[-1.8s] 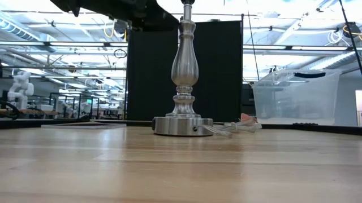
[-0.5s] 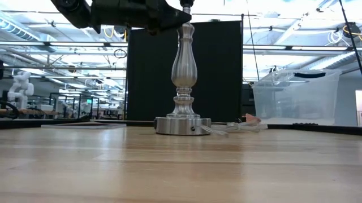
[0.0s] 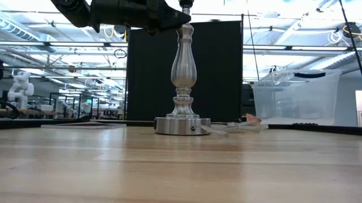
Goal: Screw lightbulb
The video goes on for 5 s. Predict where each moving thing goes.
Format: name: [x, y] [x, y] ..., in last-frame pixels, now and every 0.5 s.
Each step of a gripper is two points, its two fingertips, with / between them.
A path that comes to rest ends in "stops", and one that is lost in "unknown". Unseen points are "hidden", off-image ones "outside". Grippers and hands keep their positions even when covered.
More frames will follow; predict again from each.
left gripper: [191, 18]/[188, 21] [191, 18]/[188, 21] [191, 16]/[189, 19] [191, 8]/[189, 13] [191, 8]/[188, 12] [191, 13]/[189, 17] [189, 19]/[187, 22] stops

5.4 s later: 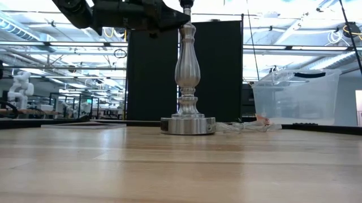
silver table lamp: [188, 73] [188, 72] [188, 71] [191, 72] [199, 73] [199, 73] [199, 73] [199, 74] [197, 74] stops
left gripper: [190, 17]/[188, 21] [189, 17]/[188, 21] [188, 17]/[188, 21] [189, 20]/[189, 24] [194, 23]/[192, 27] [196, 18]/[194, 25] [198, 12]/[196, 23] [200, 11]/[198, 23] [203, 17]/[200, 25] [206, 23]/[203, 27] [204, 22]/[200, 26]

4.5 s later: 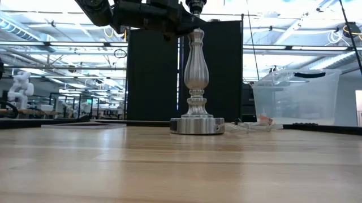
silver table lamp: [196, 75] [195, 75] [195, 74] [195, 74] [195, 74] [196, 73] [193, 73] [191, 72] [189, 69] [193, 68] [194, 68]
left gripper: [206, 23]/[203, 27] [204, 22]/[200, 26] [203, 22]/[200, 25] [203, 22]/[200, 25] [204, 19]/[201, 23] [204, 18]/[201, 22] [203, 18]/[200, 23] [202, 13]/[202, 20] [199, 4]/[201, 11] [200, 4]/[202, 12] [200, 8]/[201, 15]

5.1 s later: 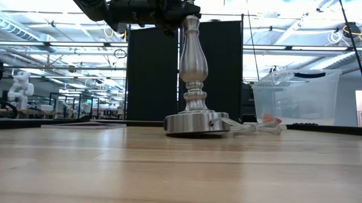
left gripper: [200, 8]/[201, 16] [202, 11]/[201, 17] [204, 13]/[201, 19] [204, 13]/[201, 19] [203, 12]/[201, 18] [203, 11]/[202, 17] [204, 9]/[203, 16] [203, 9]/[203, 16] [200, 0]/[202, 7] [196, 0]/[199, 6] [196, 1]/[199, 9]

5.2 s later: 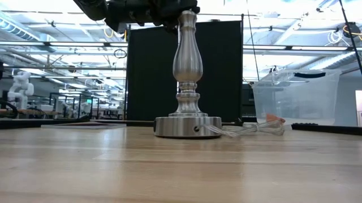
left gripper: [197, 2]/[200, 10] [200, 7]/[201, 15] [201, 10]/[201, 17] [202, 14]/[200, 20] [202, 13]/[201, 19] [201, 12]/[201, 19] [200, 9]/[201, 16] [198, 7]/[200, 14] [195, 5]/[198, 12] [195, 4]/[197, 11] [191, 2]/[195, 8]

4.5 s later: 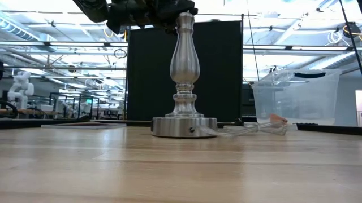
silver table lamp: [185, 69] [181, 68] [178, 67] [178, 68] [183, 67] [191, 72] [189, 76] stops
left gripper: [195, 4]/[197, 11] [191, 2]/[195, 8] [187, 0]/[193, 4] [188, 0]/[193, 7] [196, 3]/[199, 11] [203, 16]/[200, 21] [200, 23]/[197, 27] stops

